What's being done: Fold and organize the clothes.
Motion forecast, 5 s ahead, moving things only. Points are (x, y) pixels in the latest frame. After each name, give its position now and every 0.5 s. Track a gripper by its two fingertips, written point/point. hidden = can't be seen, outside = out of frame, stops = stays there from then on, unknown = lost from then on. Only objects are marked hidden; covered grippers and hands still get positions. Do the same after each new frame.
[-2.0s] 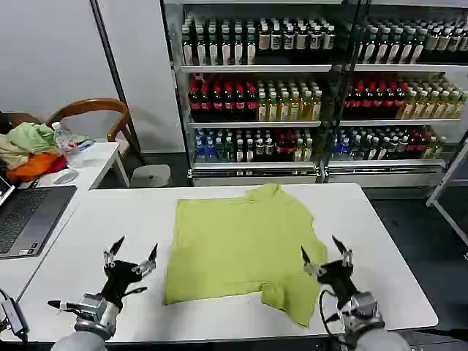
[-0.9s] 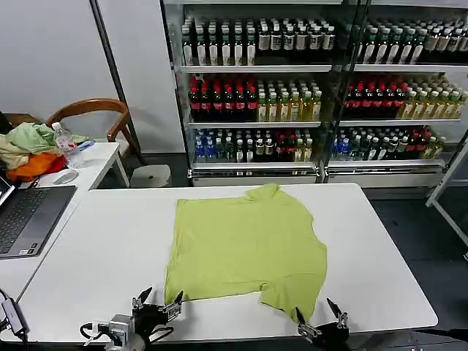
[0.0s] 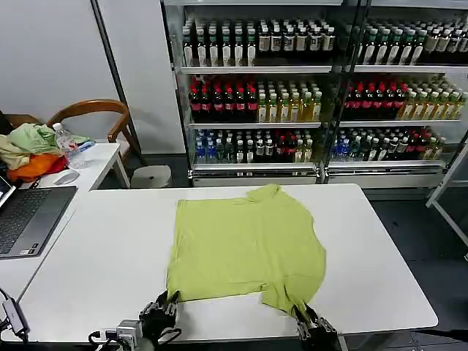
lime green T-shirt: (246, 248) (247, 242) (248, 236) (247, 232) (247, 228) (246, 227) (246, 227) (246, 227) (246, 227) (246, 230) (244, 246)
robot's left gripper: (174, 296)/(176, 296) (177, 282)/(179, 283) (179, 254)/(181, 254) (182, 242)/(183, 242) (182, 237)/(183, 237) (177, 234)/(193, 235) (161, 230)/(183, 232) (166, 241)/(189, 243) (180, 247)/(181, 247) (178, 253)/(179, 253) (172, 274)/(173, 274)
robot's right gripper: (299, 310)/(299, 310) (305, 288)/(305, 288) (302, 258)/(302, 258) (300, 242)/(300, 242) (302, 236)/(302, 236) (288, 235)/(310, 233) (300, 235)/(323, 233) (304, 253)/(328, 250) (316, 257)/(316, 257) (317, 262)/(317, 262) (316, 282)/(316, 282)

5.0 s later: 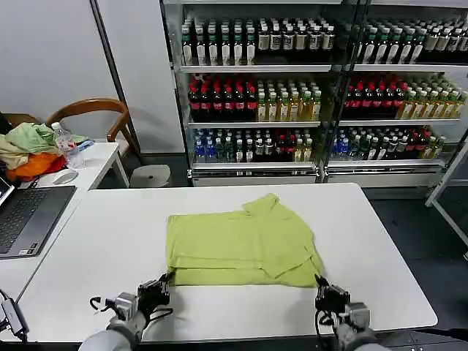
lime green T-shirt: (244, 246) (240, 260) (238, 265) (238, 265) (238, 265) (238, 265) (236, 264) (235, 264) (233, 264) (232, 268) (230, 273)
robot's left gripper: (172, 274)/(173, 274) (154, 285)/(173, 290) (144, 279)/(171, 288) (144, 244)/(169, 251) (148, 226)/(170, 231) (154, 223)/(174, 227) (165, 227)/(166, 227) (167, 229)/(168, 229) (164, 226)/(164, 226) (162, 234)/(163, 234) (166, 248)/(167, 248)
robot's right gripper: (316, 282)/(316, 282) (315, 298)/(316, 298) (313, 295)/(340, 287) (299, 241)/(324, 237) (279, 213)/(300, 210) (265, 206)/(285, 204) (267, 211)/(267, 211) (264, 210)/(264, 210) (266, 209)/(266, 209) (274, 220)/(274, 220) (278, 239)/(278, 239)

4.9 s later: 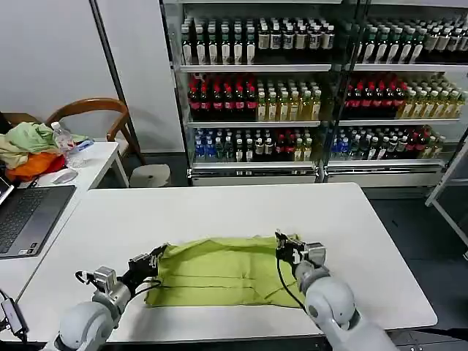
lime green T-shirt: (230, 273) (231, 275) (231, 276) (231, 276) (231, 276) (231, 276) (228, 276) (208, 274) (176, 272) (168, 271) (175, 272)
robot's left gripper: (165, 245)/(166, 245) (162, 249)/(163, 249) (158, 258)/(173, 261) (150, 256)/(173, 261) (155, 269)/(156, 269) (160, 272)/(161, 272) (165, 271)/(167, 270) (120, 259)/(121, 258) (79, 244)/(81, 244) (157, 245)/(159, 245) (190, 250)/(207, 253)
robot's right gripper: (277, 237)/(277, 237) (285, 244)/(285, 244) (276, 257)/(291, 254) (280, 256)/(304, 250) (282, 266)/(307, 260) (284, 268)/(310, 262) (287, 265)/(313, 259) (290, 260)/(316, 254) (292, 257)/(318, 251) (298, 258)/(324, 253) (300, 260)/(327, 255)

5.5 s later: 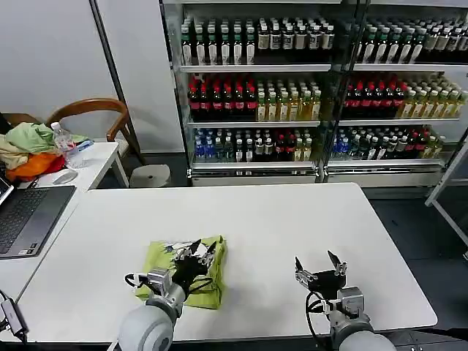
lime green T-shirt: (183, 272) (183, 272) (183, 272) (183, 272) (181, 272) (151, 267) (119, 261) (158, 261) (196, 265) (208, 268) (208, 268)
robot's left gripper: (196, 240)/(220, 243) (154, 238)/(179, 239) (139, 255)/(164, 254) (149, 262)/(150, 262) (154, 263)/(156, 262) (132, 251)/(133, 251) (81, 225)/(82, 225) (196, 245)/(197, 245) (211, 234)/(236, 236) (190, 216)/(215, 216) (144, 217)/(171, 220)
robot's right gripper: (298, 258)/(325, 253) (298, 253)/(325, 248) (302, 253)/(329, 248) (303, 250)/(330, 245) (303, 249)/(330, 244) (302, 247)/(329, 242) (301, 247)/(328, 242) (305, 246)/(332, 241) (305, 242)/(332, 237) (286, 242)/(311, 237) (242, 266)/(265, 262)

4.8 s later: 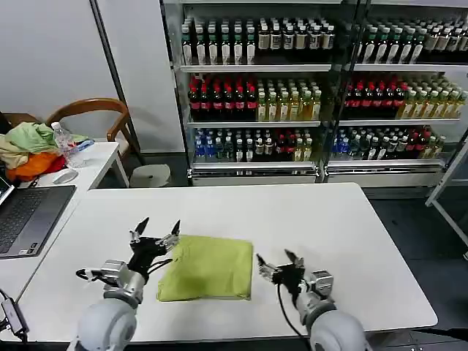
lime green T-shirt: (208, 268) (208, 268) (210, 268) (213, 267) (223, 263) (241, 256) (248, 256) (253, 257) stops
robot's left gripper: (152, 217)/(179, 219) (139, 222)/(166, 224) (136, 227)/(163, 229) (135, 228)/(162, 230) (134, 229)/(161, 231) (136, 233)/(162, 235) (136, 234)/(162, 236) (136, 233)/(163, 235) (137, 231)/(164, 233) (132, 224)/(160, 226) (132, 209)/(160, 213)
robot's right gripper: (257, 256)/(280, 252) (232, 275)/(251, 274) (239, 280)/(239, 280) (240, 273)/(240, 273) (257, 254)/(257, 254) (275, 245)/(275, 245) (280, 250)/(280, 250) (273, 250)/(297, 251) (285, 245)/(310, 245) (292, 220)/(318, 216) (309, 200)/(336, 195)

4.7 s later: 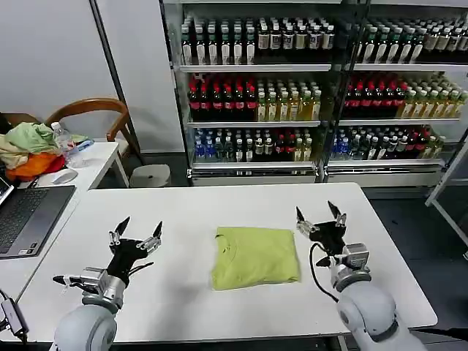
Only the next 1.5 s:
robot's left gripper: (132, 218)/(160, 221) (133, 203)/(161, 208) (133, 200)/(161, 206) (134, 197)/(161, 203)
robot's right gripper: (298, 209)/(324, 204) (315, 199)/(342, 193) stops

